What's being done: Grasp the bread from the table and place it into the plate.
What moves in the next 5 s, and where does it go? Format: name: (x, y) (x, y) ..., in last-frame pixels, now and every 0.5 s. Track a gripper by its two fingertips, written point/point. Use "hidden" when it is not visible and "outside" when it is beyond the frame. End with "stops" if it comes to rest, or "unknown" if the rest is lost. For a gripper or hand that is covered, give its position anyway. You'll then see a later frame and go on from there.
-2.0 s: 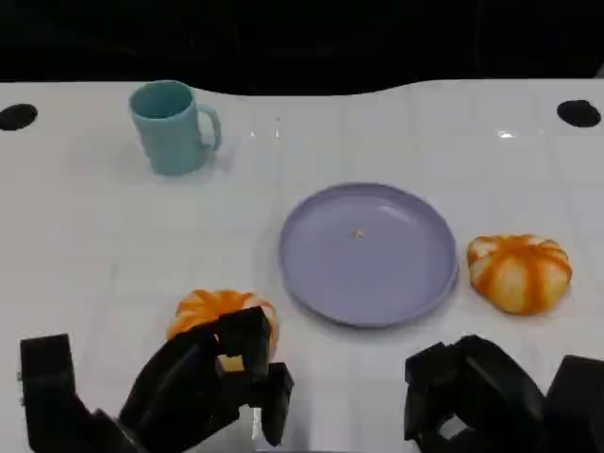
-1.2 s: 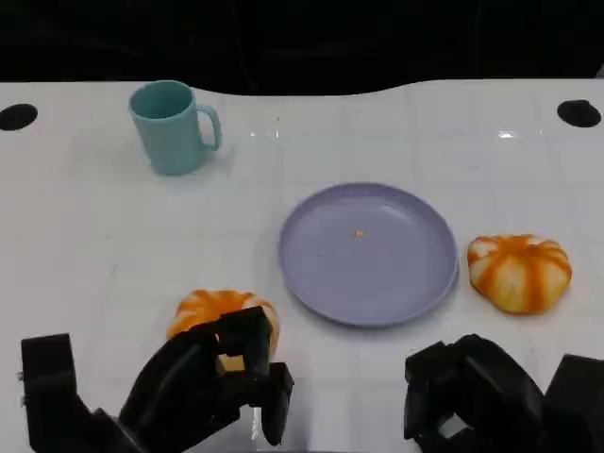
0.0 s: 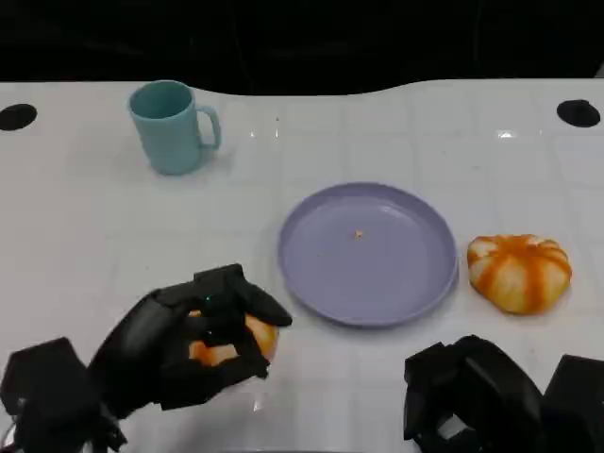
orange striped bread roll: (223, 331) (223, 334) (222, 335) (221, 337) (223, 338) (224, 338) (226, 335) (216, 333) (227, 312) (237, 290) (273, 264)
left gripper: (264, 375)/(289, 321) (263, 399)/(288, 275) (247, 395)/(278, 271) (230, 391)/(268, 267) (219, 384)/(261, 263) (213, 383)/(261, 287) (211, 380)/(257, 300) (216, 369)/(243, 311) (225, 347)/(254, 289) (233, 326)/(265, 267) (267, 300)/(300, 240)

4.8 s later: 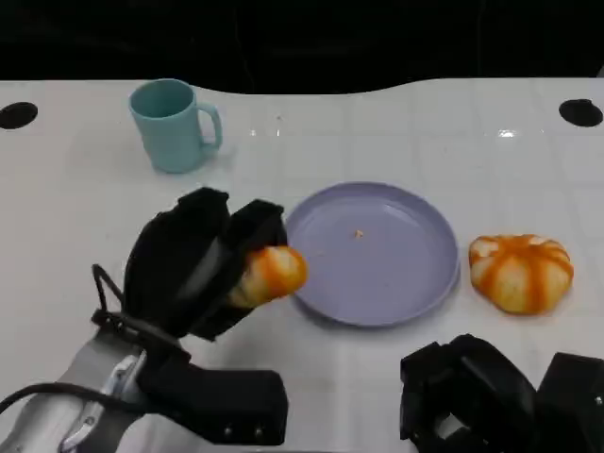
orange striped bread roll: (254, 273) (303, 251) (342, 235) (356, 234) (348, 246) (344, 252) (340, 255) stops
left gripper: (248, 310)/(281, 248) (296, 287)/(328, 227) (335, 270)/(365, 210) (349, 268)/(382, 201) (349, 284)/(386, 187) (350, 303)/(379, 215) (341, 323)/(357, 260) (305, 369)/(312, 327) (280, 424)/(278, 374) (275, 449)/(260, 386) (268, 447)/(253, 383)
right gripper: (425, 450)/(406, 436) (424, 451)/(405, 439) (422, 451)/(403, 443) (420, 451)/(401, 448) (420, 451)/(401, 451) (422, 451)/(403, 451) (423, 451)/(404, 451) (423, 451)/(404, 451) (424, 451)/(406, 451) (427, 451)/(409, 450) (427, 451)/(409, 445)

